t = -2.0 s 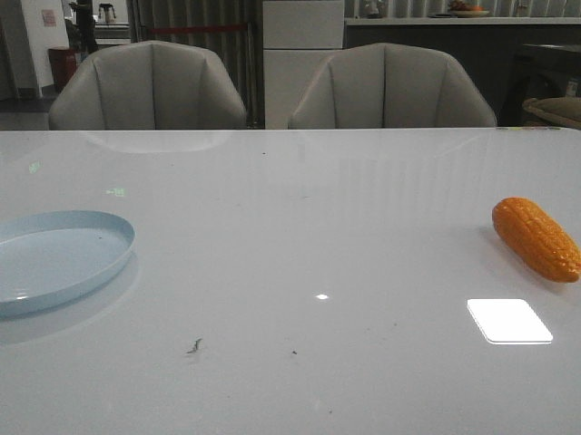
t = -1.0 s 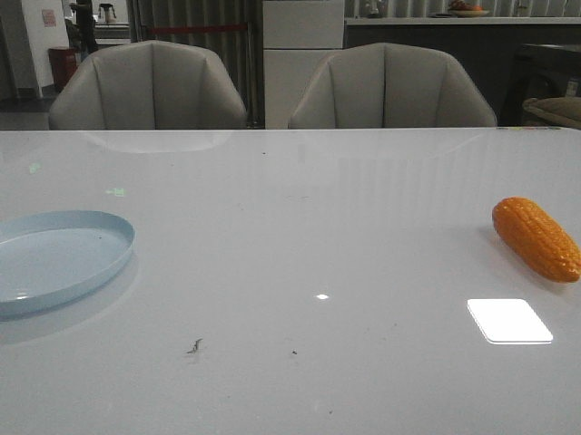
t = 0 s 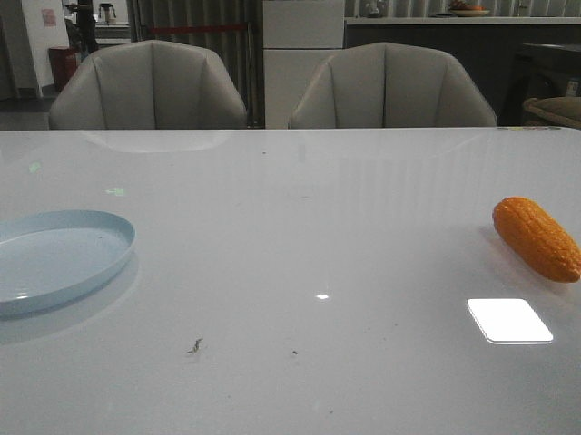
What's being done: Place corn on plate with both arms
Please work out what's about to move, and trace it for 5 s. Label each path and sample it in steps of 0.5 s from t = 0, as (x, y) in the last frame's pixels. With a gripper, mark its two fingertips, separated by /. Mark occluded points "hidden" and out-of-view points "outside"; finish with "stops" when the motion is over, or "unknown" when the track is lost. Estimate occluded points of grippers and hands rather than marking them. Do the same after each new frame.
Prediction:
light blue plate: (32, 263) (32, 263) (32, 263) (32, 263) (32, 263) (32, 262) (77, 164) (207, 112) (277, 164) (283, 235) (281, 250)
robot's left gripper: outside outside outside outside outside outside outside (134, 114)/(143, 109) (210, 163)/(220, 159) (205, 254)/(220, 250) (210, 171)/(242, 161)

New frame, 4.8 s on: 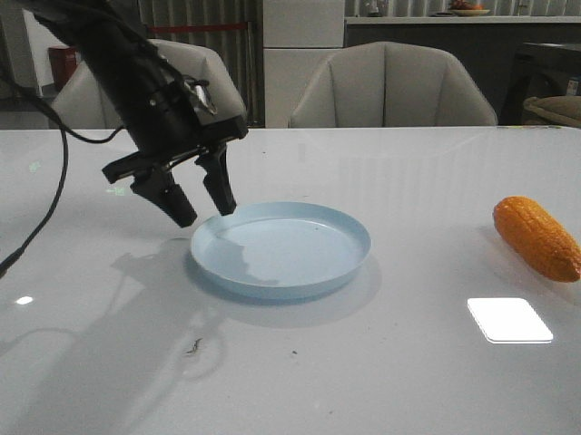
orange corn cob: (536, 239) (536, 239) (536, 239) (536, 239) (536, 239) (536, 239) (539, 240) (502, 224) (361, 170) (298, 196) (286, 236)
robot's left gripper: (201, 240)/(234, 230) (167, 54)/(199, 46) outside outside outside outside outside outside outside outside outside
robot's right gripper: outside outside outside outside outside (564, 101)/outside (531, 205)/(579, 206) (525, 196)/(572, 197) (366, 80)/(406, 78) (265, 186)/(308, 179) (267, 106)/(319, 103)

